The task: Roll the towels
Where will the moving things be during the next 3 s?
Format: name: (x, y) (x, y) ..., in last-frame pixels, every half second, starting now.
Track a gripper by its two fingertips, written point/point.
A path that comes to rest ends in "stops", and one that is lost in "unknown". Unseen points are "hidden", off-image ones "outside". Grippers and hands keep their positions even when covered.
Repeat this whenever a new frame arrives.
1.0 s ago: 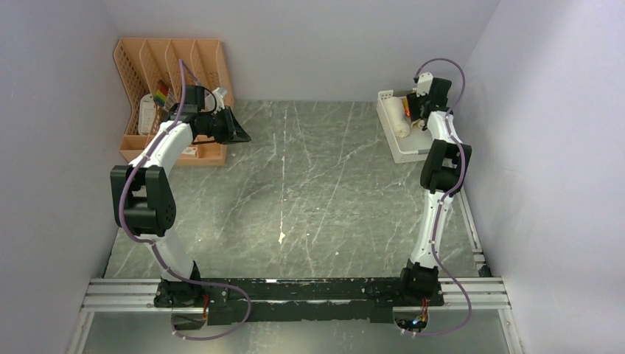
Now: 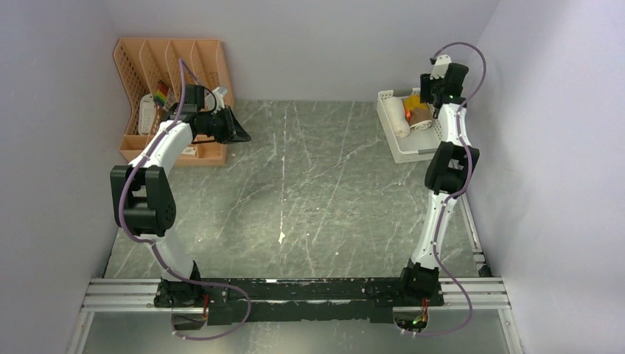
robot's left gripper: (248, 139)/(250, 138) (248, 139)/(250, 138) (248, 140)/(250, 139) (249, 139)/(250, 138) (247, 138)/(251, 136) (229, 118)/(248, 115) (216, 129)/(241, 132)
robot's right gripper: (420, 94)/(432, 93) (415, 105)/(426, 103) (415, 106)/(425, 104) (415, 108)/(417, 108) (410, 95)/(432, 88) (376, 85)/(407, 82) (356, 139)/(385, 143)

